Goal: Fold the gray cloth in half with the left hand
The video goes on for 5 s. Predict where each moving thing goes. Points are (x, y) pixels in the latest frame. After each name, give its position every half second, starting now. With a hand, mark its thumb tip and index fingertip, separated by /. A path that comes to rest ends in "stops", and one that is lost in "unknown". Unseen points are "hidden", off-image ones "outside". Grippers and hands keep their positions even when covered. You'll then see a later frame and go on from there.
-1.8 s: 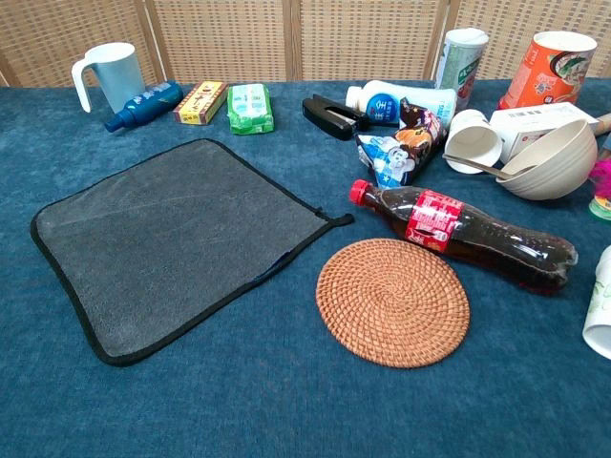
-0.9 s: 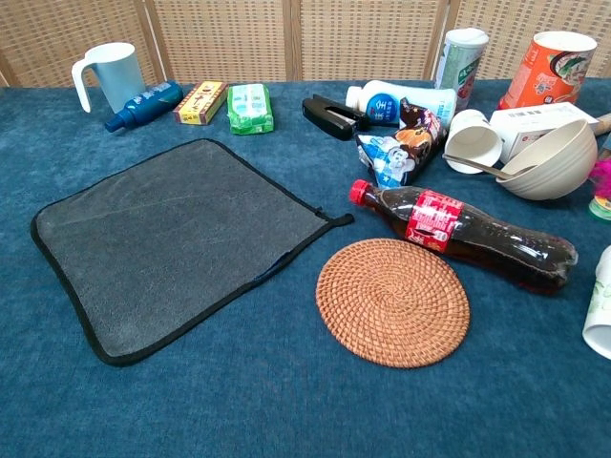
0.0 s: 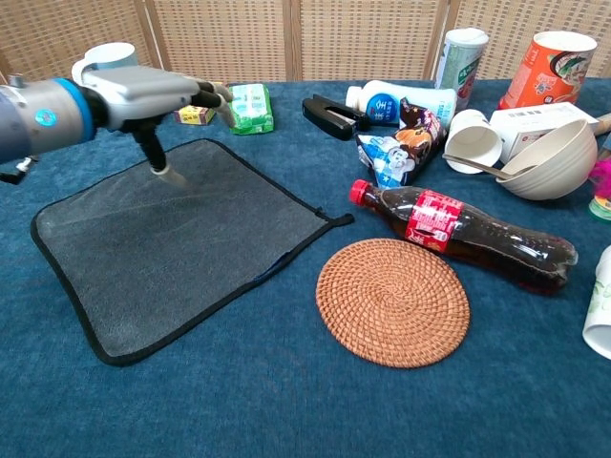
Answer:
five-fingered robot hand: (185, 185)/(232, 125) (212, 192)/(255, 141) (232, 199)/(272, 156) (237, 200)/(272, 163) (236, 199)/(265, 167) (234, 198)/(257, 171) (233, 197)/(253, 171) (232, 196)/(253, 170) (233, 196)/(254, 171) (233, 196)/(251, 172) (231, 195)/(244, 173)

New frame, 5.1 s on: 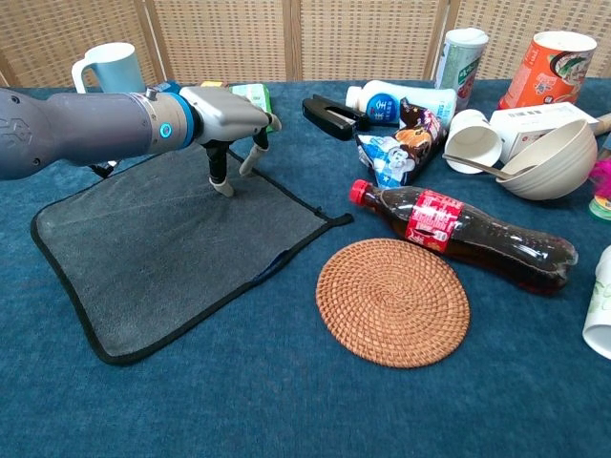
five-fingered robot hand: (231, 195)/(243, 174) (231, 182)/(239, 170) (239, 180)/(255, 165) (240, 184)/(257, 170) (239, 187)/(255, 173) (235, 189)/(249, 175) (234, 188)/(244, 175) (239, 183)/(256, 169) (243, 184)/(265, 169) (241, 185)/(261, 172) (236, 182)/(258, 169)

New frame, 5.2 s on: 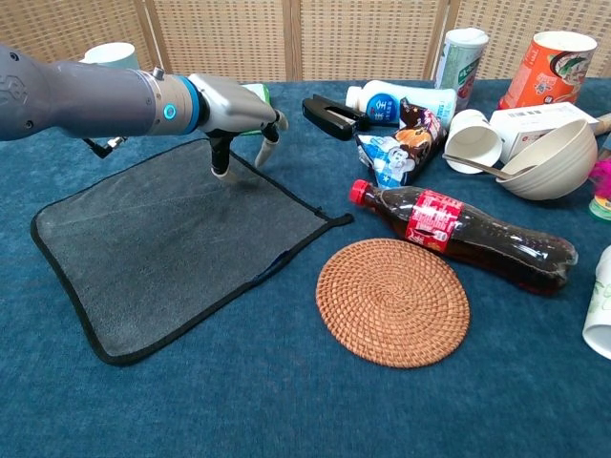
gray and blue cloth: (172, 242) (172, 242) (172, 242) (172, 242) (172, 242) (172, 242) (171, 242) (171, 242) (170, 242) (165, 244) (157, 249)
five-fingered robot hand: (235, 180)/(257, 166) (231, 188)/(255, 173) (227, 188)/(245, 176) (234, 186)/(264, 169) (241, 191)/(272, 171) (239, 194)/(264, 177) (234, 191)/(255, 173) (237, 186)/(251, 171) (236, 186)/(246, 170) (214, 190)/(223, 175) (180, 209)/(188, 194)

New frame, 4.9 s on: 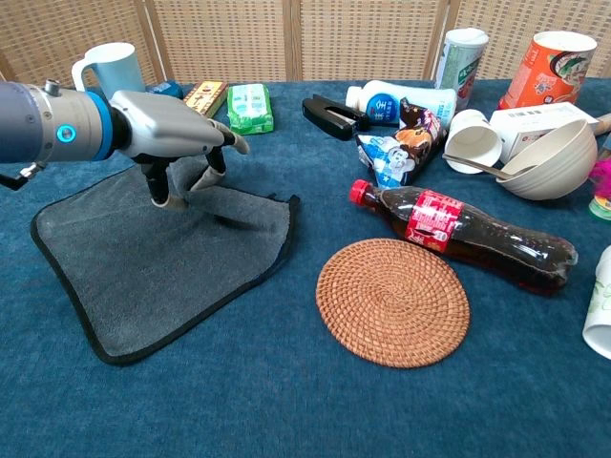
gray and blue cloth: (158, 248) (150, 255) (144, 259) (137, 260) (132, 260) (129, 264) stops
five-fingered robot hand: (185, 205)/(193, 190) (161, 226)/(167, 211) (140, 232)/(146, 216) (114, 248)/(121, 233) (91, 262)/(99, 249) (73, 273)/(79, 259) (66, 277)/(75, 264) (57, 284)/(76, 271) (47, 285)/(95, 260) (57, 257)/(119, 225) (127, 234)/(182, 199)

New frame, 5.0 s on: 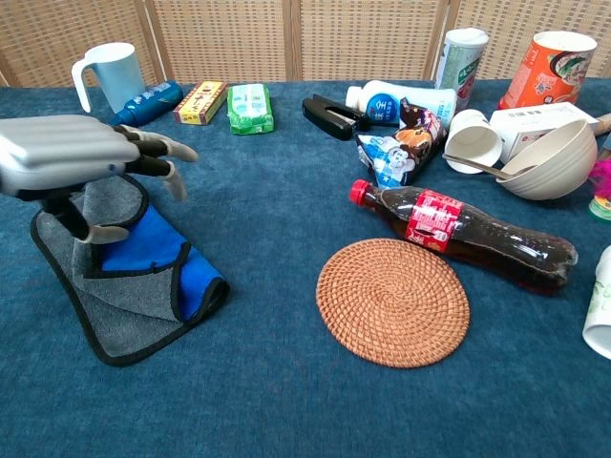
five-fingered robot hand: (127, 234)/(182, 199) (165, 246)/(223, 214) (160, 261)/(228, 223) (138, 287)/(213, 244) (98, 304)/(182, 258) (93, 273)/(167, 227) (104, 222)/(155, 192) (113, 209)/(148, 190) (93, 209)/(106, 198) (50, 213)/(54, 201) (3, 214)/(21, 198)

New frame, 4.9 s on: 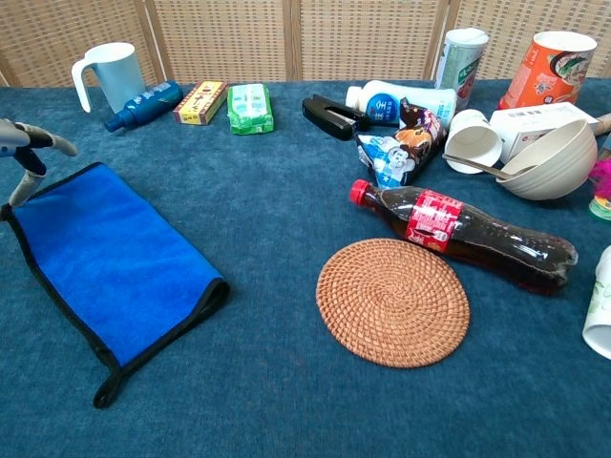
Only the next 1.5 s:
five-fingered robot hand: (4, 216)/(12, 204) (0, 205)/(53, 173) (0, 167)/(45, 119) outside

